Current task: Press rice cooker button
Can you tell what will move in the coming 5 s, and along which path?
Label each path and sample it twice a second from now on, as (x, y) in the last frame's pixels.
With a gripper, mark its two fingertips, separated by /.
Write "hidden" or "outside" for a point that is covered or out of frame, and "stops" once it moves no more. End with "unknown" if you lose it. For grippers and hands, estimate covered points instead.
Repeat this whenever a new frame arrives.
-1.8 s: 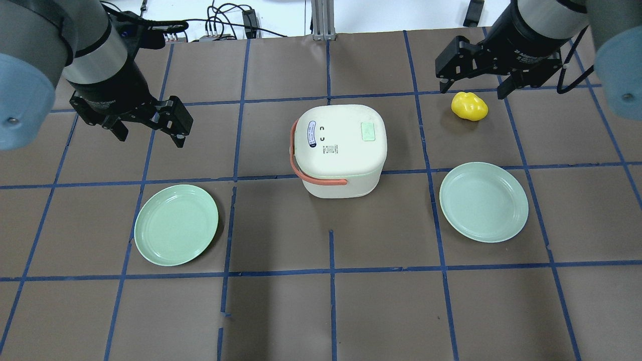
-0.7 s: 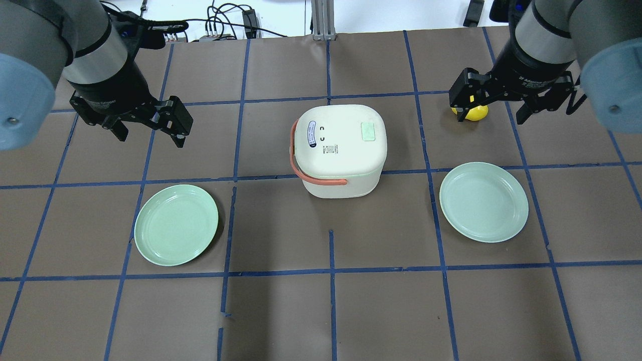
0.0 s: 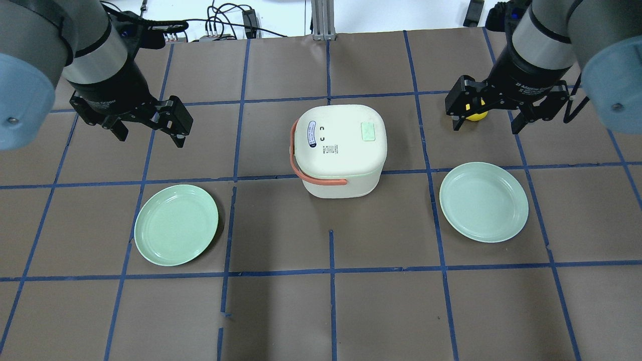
robot's right gripper: (457, 126)/(511, 129) (453, 125)/(507, 129) (453, 129)/(507, 133) (444, 129)/(480, 134) (437, 131)/(439, 131) (407, 119)/(408, 119) (400, 113)/(401, 113) (405, 113)/(405, 113) (392, 116)/(392, 116) (379, 123)/(379, 123) (376, 126)/(376, 126)

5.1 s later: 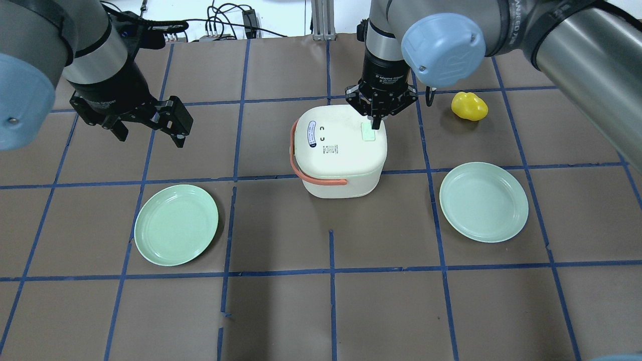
white rice cooker lid: (340, 140) (340, 140) (340, 140) (340, 140) (341, 140) (341, 138) (332, 130) (312, 117) (298, 116) stops
robot's right gripper: (375, 126)/(376, 126) (370, 128)/(370, 128) (369, 129)/(369, 129) (368, 130)/(368, 130) (368, 131)/(368, 131) (369, 121)/(370, 121) (373, 113)/(375, 113) (373, 89)/(416, 89) (421, 49)/(473, 51) (443, 70)/(492, 73) (443, 100)/(492, 104)

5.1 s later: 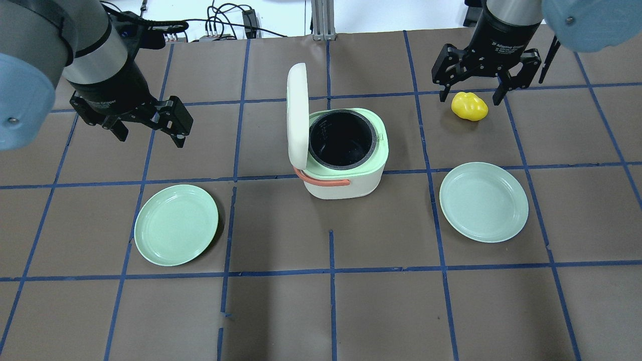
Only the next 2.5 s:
robot's right gripper: (444, 99)/(493, 102) (448, 95)/(500, 98) (460, 107)/(514, 112) (462, 101)/(517, 105) (464, 100)/(519, 104) (471, 97)/(527, 99)

